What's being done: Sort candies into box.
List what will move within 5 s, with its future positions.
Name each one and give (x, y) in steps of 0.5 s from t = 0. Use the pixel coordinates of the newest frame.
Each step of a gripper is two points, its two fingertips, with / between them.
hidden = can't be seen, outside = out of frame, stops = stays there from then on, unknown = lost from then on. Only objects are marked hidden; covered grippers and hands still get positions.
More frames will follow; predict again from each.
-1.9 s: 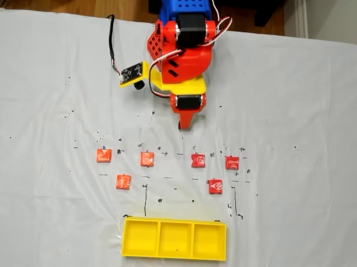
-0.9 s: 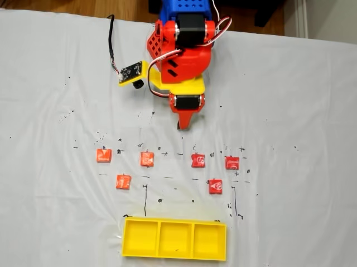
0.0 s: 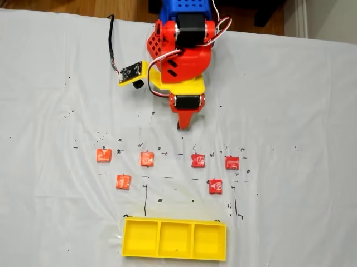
gripper: (182, 113)/(182, 113) (182, 113)/(182, 113) (186, 115)/(186, 115) (201, 106)/(201, 106) (218, 110)/(218, 110) (238, 131)/(238, 131) (245, 156)/(245, 156) (245, 168)/(245, 168) (238, 173)/(238, 173) (237, 170)/(249, 170) (239, 168)/(253, 168)

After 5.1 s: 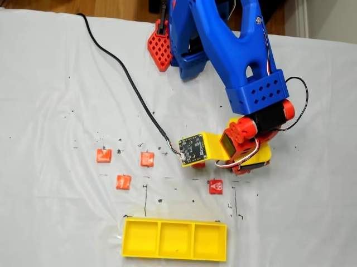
red wrapped candy: hidden hidden hidden hidden hidden (230, 177) (220, 212) (217, 232) (213, 244) (208, 243) (204, 243)
gripper: (239, 169)/(253, 169) (239, 171)/(260, 170) (241, 169)/(262, 167) (238, 168)/(259, 167) (239, 172)/(251, 171) (233, 187)/(247, 187) (220, 214)/(234, 215) (215, 247)/(229, 248) (212, 243)/(225, 246) (212, 241)/(232, 245) (211, 236)/(214, 236)

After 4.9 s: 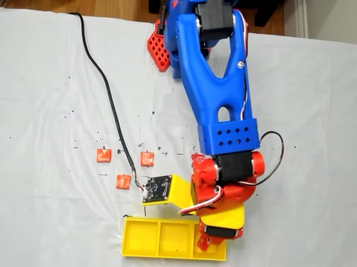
red wrapped candy: hidden hidden (215, 186) hidden hidden hidden hidden (216, 202) (195, 224) (179, 239) (176, 237)
gripper: (211, 238)/(218, 239) (211, 210)/(212, 210) (218, 182)/(227, 182) (214, 185)/(233, 186) (216, 190)/(239, 191) (219, 192)/(241, 193) (220, 196)/(233, 197) (218, 202)/(232, 203) (201, 216)/(216, 218) (171, 242)/(186, 245) (172, 237)/(186, 240)

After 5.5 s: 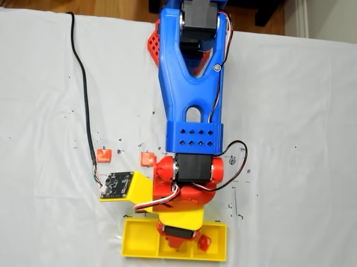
gripper: (173, 235)/(187, 238) (175, 234)/(198, 239) (176, 230)/(177, 231) (186, 186)/(186, 186) (191, 159)/(215, 158) (196, 161)/(220, 160) (201, 169)/(213, 169) (172, 195)/(185, 196) (137, 219)/(150, 223) (135, 234)/(147, 238) (138, 233)/(169, 242)

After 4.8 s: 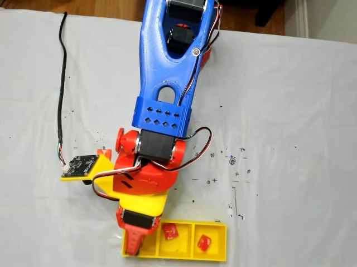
orange wrapped candy: hidden hidden hidden hidden hidden hidden hidden (193, 201) (200, 220) (208, 234) (203, 239)
gripper: (134, 235)/(161, 243) (140, 225)/(145, 226) (138, 177)/(138, 177) (135, 171)/(150, 170) (137, 159)/(170, 154) (139, 165)/(173, 160) (141, 171)/(152, 170) (167, 186)/(181, 187) (197, 216)/(212, 217) (198, 234)/(212, 235) (205, 235)/(240, 237)

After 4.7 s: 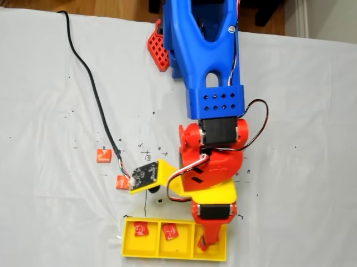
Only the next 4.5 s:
red wrapped candy: (204, 243) hidden (211, 249) stops
orange wrapped candy: (211, 235) (200, 240) stops
orange wrapped candy: (123, 182) (123, 182) (123, 182) (123, 182) (123, 182) hidden hidden hidden hidden (161, 216)
gripper: (205, 235)/(221, 236) (205, 235)/(243, 237) (199, 227)/(200, 227) (157, 187)/(157, 187) (116, 171)/(120, 171) (112, 185)/(145, 185) (117, 181)/(150, 179) (119, 190)/(138, 188) (122, 181)/(135, 180) (140, 200)/(155, 202)

